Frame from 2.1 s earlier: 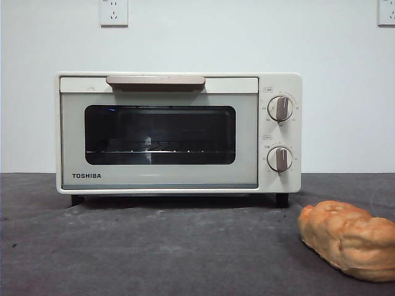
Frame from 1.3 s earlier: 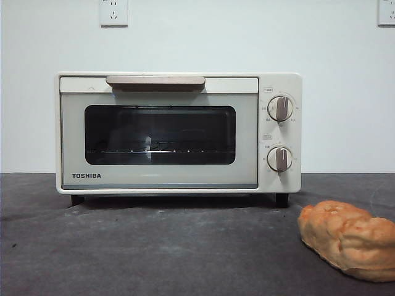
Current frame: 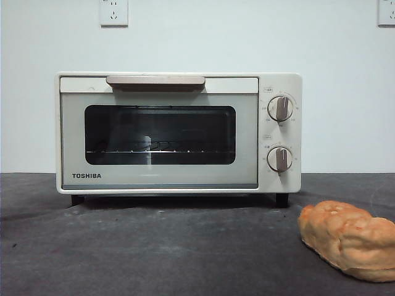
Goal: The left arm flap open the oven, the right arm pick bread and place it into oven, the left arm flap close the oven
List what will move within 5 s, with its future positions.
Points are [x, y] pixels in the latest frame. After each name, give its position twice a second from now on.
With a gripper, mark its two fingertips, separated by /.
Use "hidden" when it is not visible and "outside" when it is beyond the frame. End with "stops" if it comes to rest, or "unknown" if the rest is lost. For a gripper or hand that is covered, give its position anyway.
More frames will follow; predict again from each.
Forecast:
golden bread loaf: [354, 240] [354, 240] [354, 240] [354, 240] [352, 229] [347, 135] [358, 94] [360, 92] [360, 93] [360, 93] [357, 92]
oven door with glass window: [159, 133] [159, 133] [159, 133] [159, 133] [159, 133] [159, 133] [159, 133] [159, 133] [157, 135] [152, 146] [151, 171]
left gripper: outside outside outside outside outside outside [123, 52]/[127, 48] [145, 77]/[149, 73] [157, 88]/[162, 84] [162, 117]/[168, 112] [138, 118]/[145, 113]
right gripper: outside [377, 76]/[394, 94] [309, 166]/[366, 178] [301, 238]/[364, 228] [314, 227]/[356, 214] [309, 129]/[350, 121] [321, 89]/[363, 81] [323, 88]/[364, 80] [323, 88]/[364, 80] [323, 88]/[365, 81] [320, 87]/[361, 80]

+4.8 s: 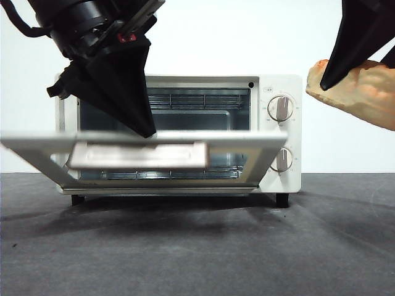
golden bread loaf: [360, 93] [351, 90] [286, 92] [197, 120] [185, 138] [182, 142] stops
oven door with glass window: [151, 158] [151, 193] [151, 206] stops
left gripper: [147, 137]/[154, 133] [122, 85]/[129, 80] [28, 53]/[36, 49] outside outside outside outside outside outside [6, 43]/[14, 38] [8, 127]/[14, 123]
right gripper: [323, 88]/[365, 81] [314, 84]/[355, 78] [254, 83]/[299, 86] [176, 115]/[215, 119] [171, 133]/[201, 138] [161, 133]/[202, 145] [168, 100]/[217, 115] [210, 30]/[259, 48] [249, 22]/[297, 45] [262, 45]/[309, 71] [265, 51]/[311, 78]

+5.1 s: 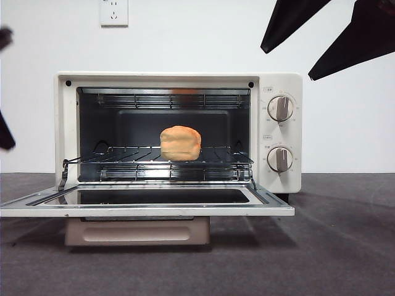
golden bread loaf: [180, 144] [180, 144] [181, 143] [185, 139] [185, 131] [185, 136] stops
oven door with glass window: [151, 206] [151, 206] [151, 205] [154, 188] [156, 148] [159, 137] [160, 133] stops
left gripper: [8, 150]/[14, 146] [24, 212]/[29, 208] [28, 223]/[34, 218] [37, 211]/[43, 206] [54, 178]/[58, 173] [63, 145]/[66, 140] [35, 77]/[40, 72] outside outside outside outside
right gripper: [265, 51]/[312, 78] [265, 52]/[312, 78] [265, 52]/[312, 78] [265, 52]/[312, 78] [265, 51]/[312, 79] [264, 51]/[313, 79] [260, 44]/[308, 74] [261, 36]/[286, 52] [265, 32]/[271, 38] stops

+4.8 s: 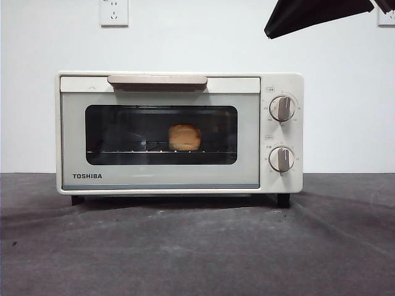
right gripper: [266, 33]/[270, 38] [266, 33]/[270, 38] [266, 33]/[270, 38] [266, 33]/[270, 38] [266, 33]/[270, 38] [266, 33]/[270, 38] [266, 33]/[270, 38] [277, 38]/[281, 42] [305, 27]/[309, 32] outside outside

